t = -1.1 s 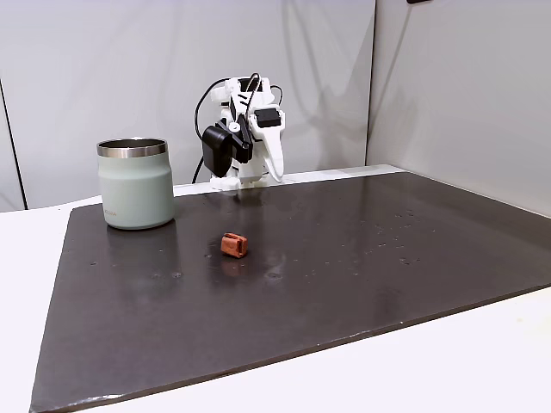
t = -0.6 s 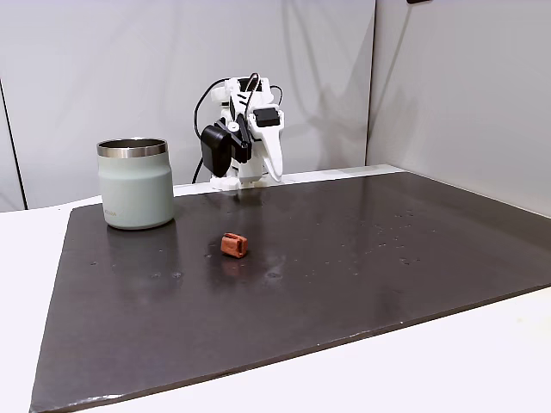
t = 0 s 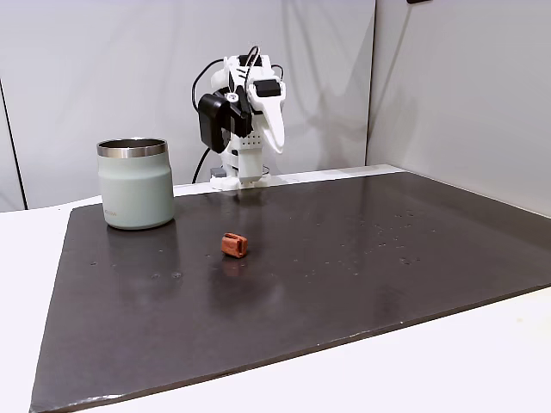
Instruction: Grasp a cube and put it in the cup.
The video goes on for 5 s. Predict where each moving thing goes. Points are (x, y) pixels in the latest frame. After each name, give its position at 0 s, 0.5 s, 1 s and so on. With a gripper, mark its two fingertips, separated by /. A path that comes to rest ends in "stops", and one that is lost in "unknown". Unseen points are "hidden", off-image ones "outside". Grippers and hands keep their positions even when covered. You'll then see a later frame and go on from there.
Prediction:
white robot gripper: (282, 148)/(280, 152) (282, 120)/(281, 126) (268, 133)/(269, 138) (251, 156)/(253, 158) (238, 173)/(242, 174) (237, 179)/(241, 180) (229, 186)/(242, 184) (215, 195)/(241, 191) (213, 215)/(242, 208) (214, 239)/(242, 228) (216, 256)/(244, 242)

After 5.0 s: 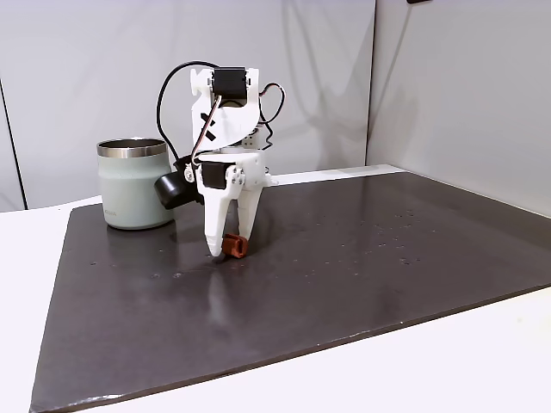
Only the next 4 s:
small red-brown cube: (234, 245) (236, 246) (243, 241) (244, 179) (235, 91) (175, 75) (133, 84) (124, 116) (125, 127)
white robot gripper: (216, 256)/(244, 242) (228, 259)/(247, 249) (234, 253)/(249, 244) (235, 190)/(251, 182) (226, 97)/(242, 94) (164, 79)/(184, 79) (121, 90)/(142, 91) (114, 124)/(133, 118) (112, 129)/(133, 122)

